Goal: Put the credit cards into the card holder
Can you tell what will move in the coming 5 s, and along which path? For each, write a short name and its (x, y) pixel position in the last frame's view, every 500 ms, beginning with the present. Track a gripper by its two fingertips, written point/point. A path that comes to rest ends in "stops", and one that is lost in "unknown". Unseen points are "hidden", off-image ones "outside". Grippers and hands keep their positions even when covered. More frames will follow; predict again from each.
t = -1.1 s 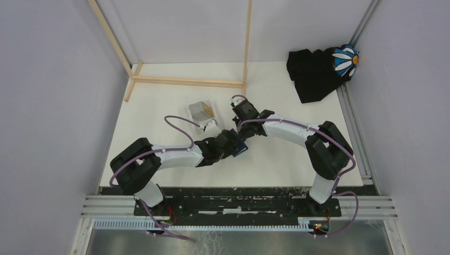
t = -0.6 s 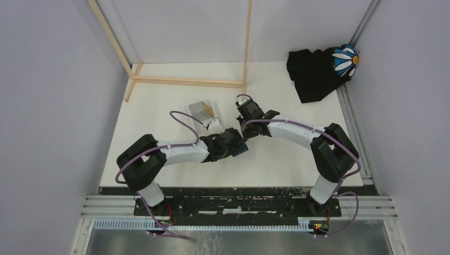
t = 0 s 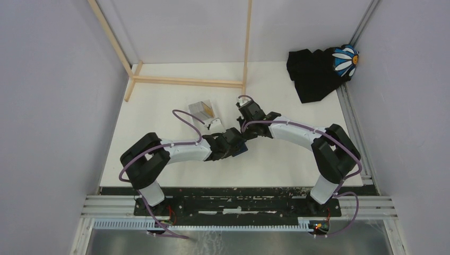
robot's left gripper: (229, 151)/(236, 147) (229, 151)/(236, 147) (229, 151)/(236, 147) (229, 151)/(236, 147) (229, 151)/(236, 147) (229, 151)/(236, 147) (229, 151)/(236, 147) (228, 149)/(236, 145) (227, 143)/(235, 139) (222, 138)/(231, 133) (198, 129)/(210, 121)
robot's right gripper: (243, 136)/(243, 136) (240, 138)/(240, 138) (238, 139)/(238, 139) (237, 141)/(237, 141) (236, 141)/(236, 141) (236, 141)/(236, 141) (235, 141)/(235, 141) (235, 140)/(237, 140) (235, 140)/(238, 139) (234, 136)/(239, 135) (251, 127)/(265, 124)

